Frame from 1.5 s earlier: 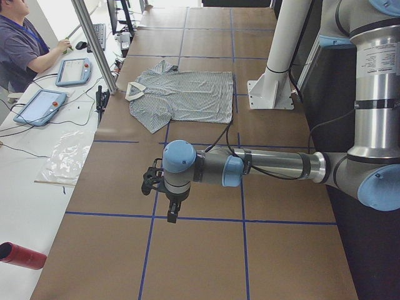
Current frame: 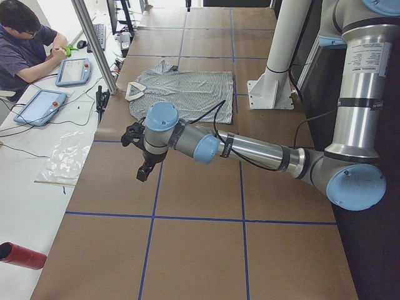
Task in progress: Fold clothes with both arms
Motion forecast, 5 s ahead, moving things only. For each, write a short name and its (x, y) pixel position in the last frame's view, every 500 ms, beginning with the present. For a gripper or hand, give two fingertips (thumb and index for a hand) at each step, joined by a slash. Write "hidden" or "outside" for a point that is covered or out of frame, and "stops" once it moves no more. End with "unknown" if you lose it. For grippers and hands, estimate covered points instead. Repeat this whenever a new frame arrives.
robot's left gripper: (144, 178)/(157, 160) (143, 160)/(154, 143) (146, 155)/(156, 138) (145, 156)/(156, 139) (145, 155)/(156, 139) (145, 154)/(155, 138) (144, 153)/(155, 137) (144, 152)/(154, 135) (143, 151)/(153, 135) (141, 153)/(152, 137) (140, 154)/(150, 137)
robot's right gripper: (189, 14)/(188, 10) (170, 30)/(171, 25) (165, 48)/(167, 43) (160, 59)/(163, 53) (162, 63)/(163, 56) (164, 64)/(165, 57) (164, 64)/(165, 60) (164, 62)/(164, 62) (161, 61)/(161, 61) (158, 68)/(158, 68) (152, 76)/(152, 76)

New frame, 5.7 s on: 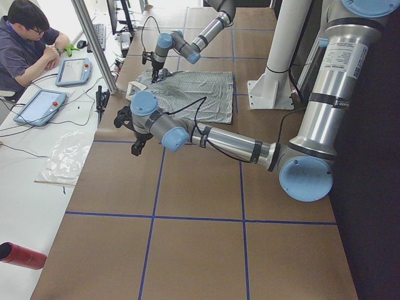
robot's left gripper: (139, 152)/(150, 136) (139, 152)/(149, 135) (139, 152)/(149, 135) (139, 152)/(149, 136) (138, 152)/(148, 136) (134, 150)/(145, 133) (133, 133)/(141, 118) (141, 125)/(145, 111) (147, 130)/(150, 118) (151, 134)/(152, 123) (152, 135)/(153, 125)
robot's right gripper: (154, 83)/(154, 78) (151, 82)/(152, 75) (154, 71)/(155, 64) (159, 75)/(161, 68) (166, 82)/(167, 74) (171, 89)/(173, 82) (170, 76)/(173, 69) (169, 53)/(173, 45) (171, 47)/(174, 40) stops

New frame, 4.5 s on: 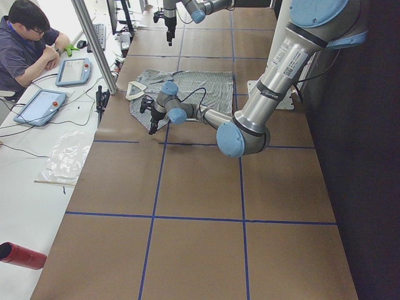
robot's left gripper: (150, 134)/(152, 123) (152, 135)/(153, 125) (152, 132)/(153, 127) (151, 119)/(151, 119) (154, 99)/(154, 99) (156, 95)/(156, 95) (158, 95)/(158, 88) (167, 100)/(169, 89) (173, 104)/(177, 93) (174, 108)/(178, 97) (174, 108)/(178, 97)
robot's right gripper: (171, 47)/(174, 40) (172, 48)/(174, 40) (172, 48)/(174, 41) (172, 48)/(175, 41) (172, 48)/(175, 41) (173, 49)/(175, 42) (175, 52)/(178, 45) (191, 61)/(195, 55) (219, 67)/(222, 61) (230, 75)/(234, 68) (231, 76)/(234, 69)

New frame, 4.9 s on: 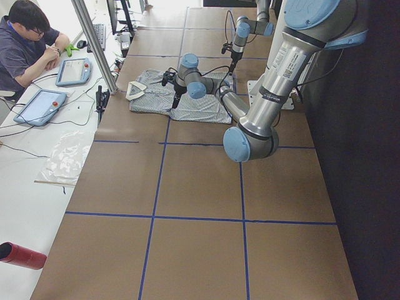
hand on the left: (54, 49)/(59, 55) (55, 49)/(59, 54) (55, 49)/(59, 54) (58, 50)/(62, 55) (61, 51)/(65, 55) (62, 52)/(66, 56) (57, 52)/(61, 56) (51, 51)/(56, 56) (45, 51)/(50, 57) stops
hand on the right: (57, 46)/(59, 52) (57, 46)/(59, 52) (57, 46)/(59, 51) (57, 46)/(60, 51) (57, 46)/(60, 51) (57, 47)/(61, 51) (55, 50)/(59, 55) (51, 54)/(57, 59) (48, 57)/(54, 63) stops
robot's left gripper: (174, 108)/(178, 97) (174, 108)/(178, 97) (174, 107)/(178, 96) (181, 111)/(183, 98) (212, 120)/(209, 108) (234, 123)/(229, 113) (234, 124)/(229, 114) (231, 127)/(226, 117) (229, 125)/(228, 121) (229, 120)/(229, 119) (232, 107)/(232, 106)
robot's right gripper: (231, 76)/(234, 69) (232, 76)/(234, 71) (232, 74)/(232, 74) (231, 71)/(231, 71) (230, 69)/(230, 69) (229, 69)/(229, 69) (229, 69)/(229, 69) (229, 69)/(229, 69) (229, 69)/(229, 69) (229, 68)/(229, 68) (234, 61)/(234, 61)

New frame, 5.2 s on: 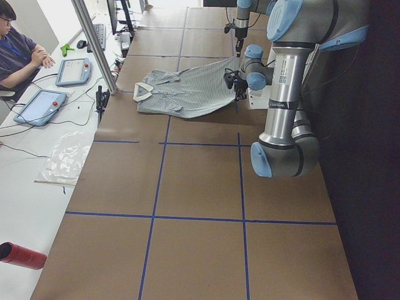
striped polo shirt: (188, 90) (194, 89) (193, 90) (185, 91) (180, 92) (179, 92) stops
green plastic tool: (66, 49) (66, 49) hidden hidden hidden hidden hidden hidden (1, 3) stops
hand on the left: (44, 52)/(50, 58) (51, 48)/(57, 52) (49, 39)/(53, 43) (39, 26)/(39, 29) (27, 16)/(24, 18) (13, 11)/(9, 9) (8, 10)/(4, 7) (8, 11)/(5, 9) (6, 11)/(3, 8) stops
hand on the right: (48, 58)/(54, 63) (48, 57)/(54, 62) (46, 48)/(51, 53) (41, 31)/(46, 35) (39, 21)/(43, 24) outside outside outside outside outside outside
robot's left gripper: (237, 100)/(236, 100) (247, 90)/(247, 90) (227, 88)/(227, 87) (192, 92)/(192, 91) (170, 101)/(170, 101) (156, 110)/(156, 109) (154, 109)/(154, 108) (154, 107)/(154, 101) (159, 104)/(159, 91) (162, 101)/(162, 88) (162, 101)/(162, 88)
robot's right gripper: (239, 57)/(239, 57) (249, 51)/(249, 51) (221, 49)/(221, 49) (189, 51)/(189, 51) (169, 57)/(169, 57) (163, 62)/(163, 62) (162, 62)/(162, 62) (162, 64)/(164, 62) (174, 63)/(179, 58) (194, 70)/(198, 64) (198, 74)/(201, 68)

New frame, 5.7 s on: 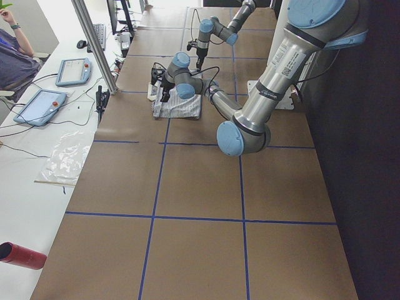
striped polo shirt: (177, 93) (181, 89) (190, 85) (203, 82) (210, 80) (210, 80) (211, 80) (211, 80) (211, 79) (209, 80) (206, 82)
robot's left gripper: (162, 102)/(162, 88) (162, 100)/(162, 87) (164, 97)/(165, 84) (174, 93)/(174, 79) (197, 101)/(194, 89) (208, 107)/(202, 97) (209, 107)/(204, 97) (213, 106)/(208, 97) (211, 101)/(210, 100) (207, 99)/(207, 99) (189, 106)/(189, 105)
robot's right gripper: (199, 73)/(200, 71) (200, 68)/(200, 68) (224, 60)/(224, 60) (244, 63)/(244, 63) (232, 62)/(235, 57) (224, 59)/(228, 55) stops

